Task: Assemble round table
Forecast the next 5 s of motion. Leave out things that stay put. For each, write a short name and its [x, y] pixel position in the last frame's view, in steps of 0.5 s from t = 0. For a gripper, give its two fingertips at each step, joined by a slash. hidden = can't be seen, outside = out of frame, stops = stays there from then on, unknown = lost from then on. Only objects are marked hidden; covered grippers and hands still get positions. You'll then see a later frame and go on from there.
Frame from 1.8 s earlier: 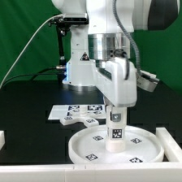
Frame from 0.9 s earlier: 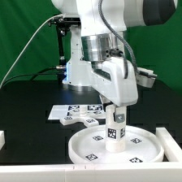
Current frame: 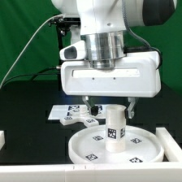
gripper: [97, 115]/[126, 117] [103, 115]/[119, 117] [108, 114]/[116, 119] [115, 113]/[113, 120] [118, 113]/[108, 118] [114, 113]/[116, 121] [107, 114]/[123, 120] [104, 116]/[133, 119] [107, 118]/[138, 118] [104, 119]/[129, 117] [106, 118]/[126, 118]

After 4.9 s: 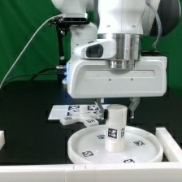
gripper: [107, 118]/[126, 118] [107, 118]/[126, 120] [107, 116]/[121, 120] [110, 117]/[117, 122] [115, 117]/[112, 122] [117, 110]/[113, 117] [117, 102]/[114, 108] [113, 98]/[113, 103] [110, 92]/[112, 97] [110, 94]/[121, 100] [125, 96]/[137, 102]

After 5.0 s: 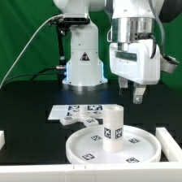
gripper: [125, 96]/[137, 102] [91, 96]/[113, 98] [87, 97]/[109, 99] [63, 99]/[88, 101] [62, 102]/[87, 103] [62, 99]/[86, 99] [64, 98]/[86, 101] [65, 102]/[87, 104] [70, 105]/[93, 104] [72, 106]/[93, 109] [73, 107]/[94, 110]

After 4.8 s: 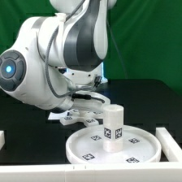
white cross-shaped table base: [83, 116] [83, 116] [83, 116] [79, 117] [75, 117] [75, 117] [75, 117] [75, 117] [75, 117] [74, 117] [74, 116]
gripper: [71, 106]/[92, 109] [74, 107]/[95, 111] [74, 107]/[94, 112] [82, 109]/[85, 110] [77, 99]/[78, 99] [74, 93]/[78, 93] [61, 100]/[78, 103] [60, 103]/[79, 108] [61, 108]/[79, 115] [66, 110]/[73, 113] [69, 112]/[69, 112]

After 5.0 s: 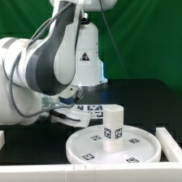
white cross-shaped table base: [74, 116] [73, 116] [73, 116] [73, 116] [72, 116] [69, 114] [66, 110] [59, 97] [51, 89] [46, 93] [44, 99]
gripper: [69, 112]/[69, 112] [67, 107]/[67, 107] [61, 101]/[72, 106] [62, 102]/[79, 110] [64, 103]/[80, 111] [69, 105]/[75, 108] [69, 105]/[74, 108] [58, 90]/[64, 92] [57, 85]/[64, 85] [49, 88]/[57, 88] [45, 102]/[53, 102]

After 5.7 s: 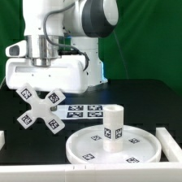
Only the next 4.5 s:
white cross-shaped table base: [41, 108] [37, 115] [33, 120] [30, 126] [34, 133] stops
gripper: [41, 110]/[49, 111] [37, 118]/[45, 119] [32, 117]/[48, 121] [30, 117]/[53, 122] [42, 102]/[66, 103] [23, 94]/[50, 93] [26, 103]/[55, 102] [28, 101]/[57, 99] [26, 104]/[55, 102] [9, 112]/[39, 111]

